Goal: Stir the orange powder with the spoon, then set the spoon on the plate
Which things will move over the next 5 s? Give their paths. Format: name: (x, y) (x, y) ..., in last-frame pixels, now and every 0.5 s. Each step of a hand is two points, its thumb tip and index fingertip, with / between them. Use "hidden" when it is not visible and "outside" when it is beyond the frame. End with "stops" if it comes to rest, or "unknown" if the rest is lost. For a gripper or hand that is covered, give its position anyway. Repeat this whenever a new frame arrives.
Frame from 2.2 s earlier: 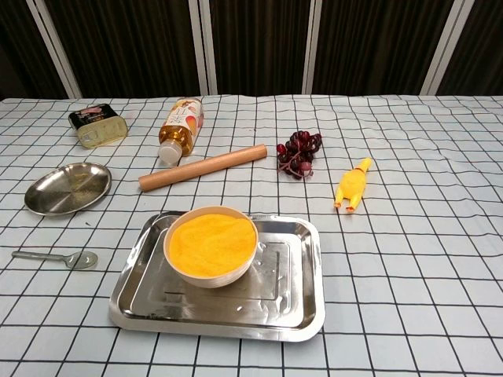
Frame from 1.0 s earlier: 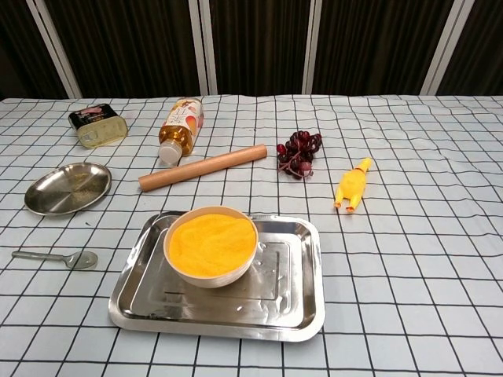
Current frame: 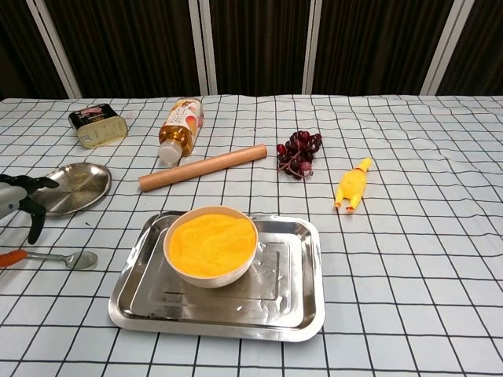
clear plastic spoon: (58, 258) (58, 259) (58, 259) (59, 259) (59, 259) (68, 239) (87, 203) (150, 212) (187, 225) (190, 228) (190, 228)
five-fingered robot hand: (26, 254)/(31, 242) (35, 259)/(39, 247) (35, 261)/(40, 249) (35, 262)/(40, 251) (37, 258)/(40, 250) (44, 238)/(48, 229) (62, 200)/(66, 191) (123, 203)/(126, 196) (157, 218)/(172, 196) (149, 221)/(179, 172) (113, 191)/(145, 139)

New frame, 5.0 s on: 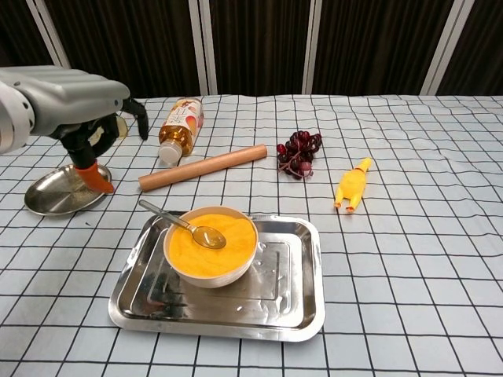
clear plastic spoon: (190, 228) (190, 228) (190, 228) (190, 228) (190, 228) (190, 228) (191, 225) (191, 216) (185, 207) (191, 196) (200, 192)
five-fingered robot hand: (113, 191)/(145, 139) (121, 211)/(130, 189) (143, 217)/(149, 203) (145, 213)/(151, 200) (148, 215)/(154, 203) (151, 215)/(156, 205) (153, 212)/(156, 204) (153, 199)/(158, 193) (153, 181)/(159, 175) (169, 162)/(177, 158) (188, 159)/(196, 156)

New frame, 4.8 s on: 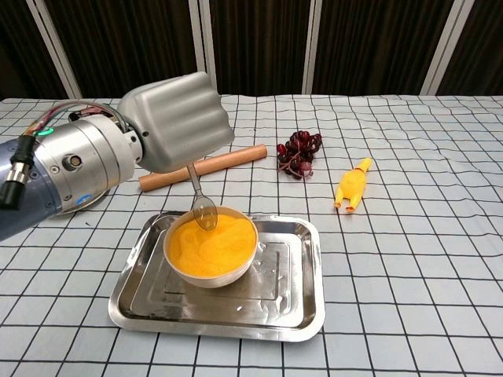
clear plastic spoon: (198, 193) (202, 191) (209, 207) (221, 209) (220, 203) (197, 188) (198, 200) (212, 211) (225, 208) (226, 201) (227, 211)
five-fingered robot hand: (184, 159)/(192, 156) (194, 158)/(202, 155) (202, 175)/(210, 172) (216, 177)/(224, 174) (210, 169)/(219, 166) (186, 152)/(194, 148) (187, 165)/(196, 162) (207, 177)/(215, 174) (220, 174)/(228, 171) (217, 165)/(225, 162) (215, 173)/(223, 170)

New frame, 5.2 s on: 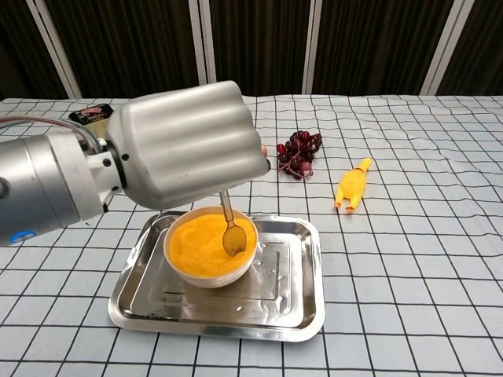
clear plastic spoon: (229, 219) (217, 224) (199, 216) (201, 214) (213, 220) (197, 213) (182, 205) (184, 208) (199, 221) (211, 218) (214, 207)
five-fingered robot hand: (217, 181)/(226, 178) (202, 188)/(211, 185) (183, 179)/(192, 176) (189, 176)/(197, 173) (203, 181)/(212, 178) (186, 175)/(195, 172) (171, 167)/(180, 163) (175, 171)/(184, 167) (196, 187)/(205, 184) (210, 183)/(219, 179) (209, 169)/(217, 166)

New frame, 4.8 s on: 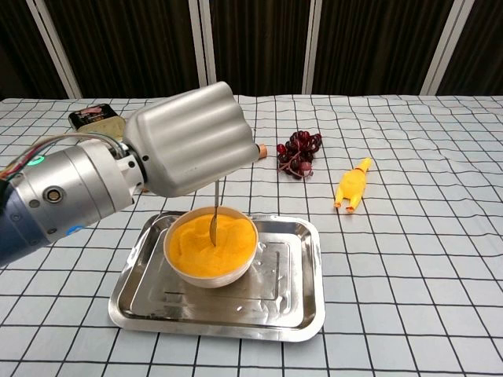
clear plastic spoon: (215, 210) (211, 202) (204, 196) (196, 196) (191, 199) (169, 163) (91, 127) (50, 143) (54, 165) (58, 176) (66, 184)
five-fingered robot hand: (213, 174)/(222, 170) (202, 162)/(211, 159) (192, 156)/(201, 152) (185, 157)/(193, 153) (179, 159)/(188, 155) (150, 120)/(157, 115) (63, 85)/(66, 81) (22, 111)/(25, 106) (31, 141)/(34, 135) (20, 153)/(25, 141) (0, 154)/(11, 134)

